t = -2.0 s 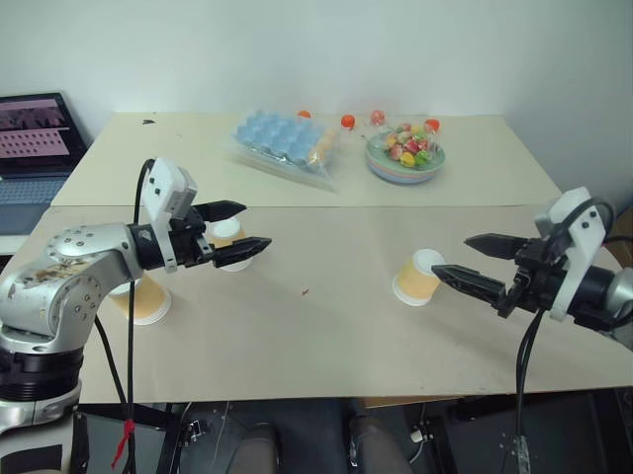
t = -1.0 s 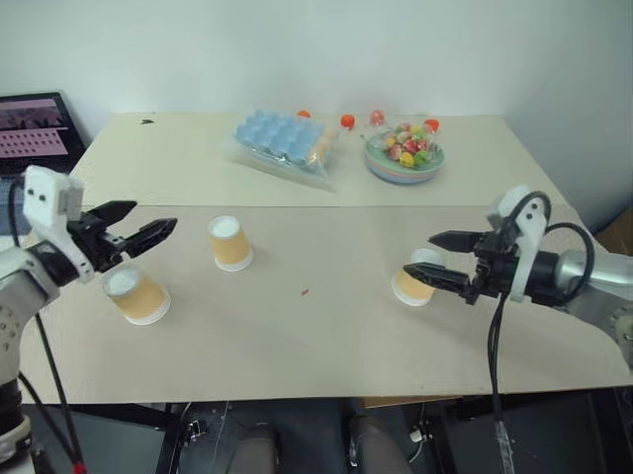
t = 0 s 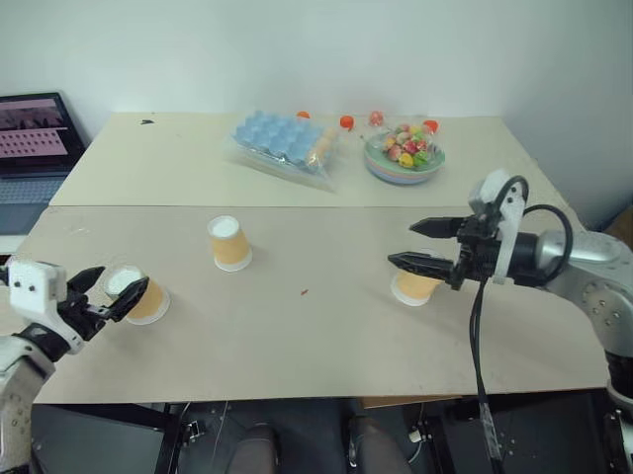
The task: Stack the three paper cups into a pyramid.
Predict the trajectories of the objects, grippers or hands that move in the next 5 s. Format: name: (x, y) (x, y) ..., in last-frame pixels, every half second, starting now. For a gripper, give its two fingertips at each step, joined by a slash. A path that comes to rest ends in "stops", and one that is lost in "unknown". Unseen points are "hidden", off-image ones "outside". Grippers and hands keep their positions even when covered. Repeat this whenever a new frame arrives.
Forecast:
yellow paper cup: (139, 295) (141, 295) (172, 277) (268, 277) (313, 263) (328, 265) (333, 270) stops
left gripper: (106, 267)/(149, 277) (119, 269)/(160, 277) (150, 248)/(190, 261) (260, 245)/(287, 273) (310, 230)/(332, 260) (329, 232)/(349, 263) (336, 236)/(353, 268) (351, 191)/(369, 228) (244, 132)/(280, 155) (183, 191)/(223, 206) (194, 221)/(231, 238)
right gripper: (409, 227)/(388, 258) (411, 232)/(391, 264) (416, 234)/(394, 267) (422, 244)/(396, 273) (432, 247)/(400, 274) (438, 246)/(403, 271) (441, 244)/(405, 269) (439, 242)/(405, 267) (427, 238)/(396, 266) (415, 235)/(389, 265) (411, 235)/(386, 267)

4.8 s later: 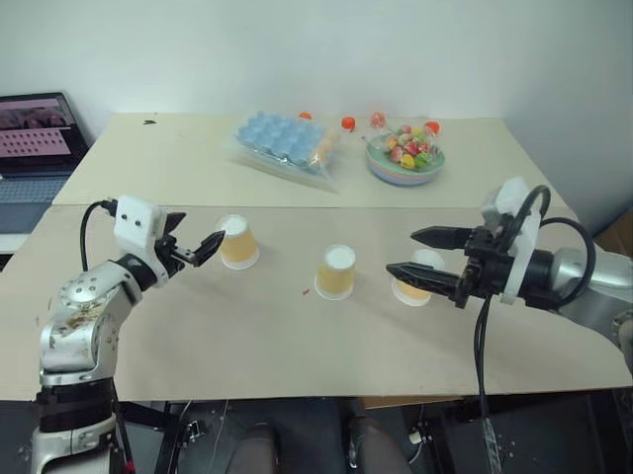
yellow paper cup: (236, 242) (236, 242) (236, 242) (246, 241) (259, 249) (281, 272) (293, 272) stops
left gripper: (187, 213)/(226, 230) (204, 233)/(238, 251) (223, 220)/(256, 238) (235, 215)/(264, 234) (251, 218)/(276, 242) (278, 241)/(298, 269) (292, 243)/(311, 269) (290, 239)/(306, 267) (277, 235)/(289, 269) (265, 230)/(271, 270) (266, 217)/(272, 259)
right gripper: (410, 235)/(386, 267) (411, 235)/(387, 267) (417, 232)/(391, 263) (420, 233)/(392, 263) (422, 234)/(394, 264) (428, 233)/(397, 262) (434, 232)/(402, 261) (439, 233)/(406, 261) (445, 234)/(412, 263) (452, 236)/(418, 264) (457, 244)/(424, 268)

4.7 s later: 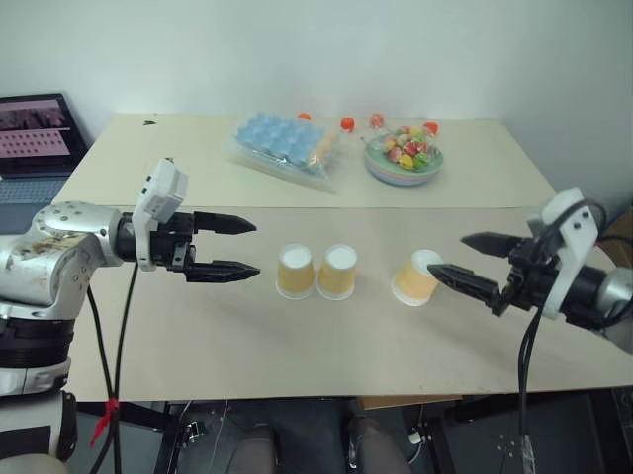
yellow paper cup: (417, 277) (415, 277) (412, 276) (412, 275) (411, 257) (407, 214) (342, 204) (333, 206) (311, 190) (301, 227) (303, 231)
left gripper: (257, 228)/(261, 271) (271, 210)/(279, 252) (285, 191)/(297, 234) (290, 185)/(304, 228) (278, 193)/(293, 237) (252, 209)/(266, 253) (260, 243)/(275, 286) (245, 248)/(264, 288) (248, 244)/(267, 285) (250, 243)/(268, 283) (250, 239)/(268, 279)
right gripper: (461, 239)/(427, 267) (454, 248)/(422, 269) (447, 256)/(416, 272) (434, 254)/(405, 269) (424, 230)/(395, 249) (416, 184)/(387, 208) (348, 177)/(319, 201) (334, 176)/(311, 202) (310, 155)/(287, 185) (300, 195)/(278, 224) (302, 199)/(280, 229)

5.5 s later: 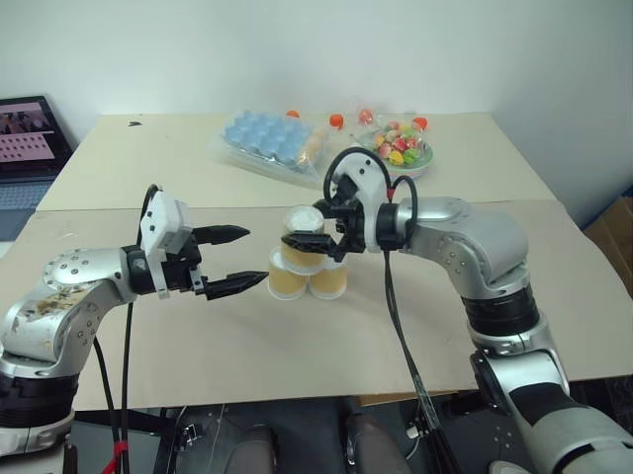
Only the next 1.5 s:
right gripper: (311, 206)/(281, 238) (311, 203)/(283, 233) (324, 162)/(295, 190) (405, 162)/(380, 196)

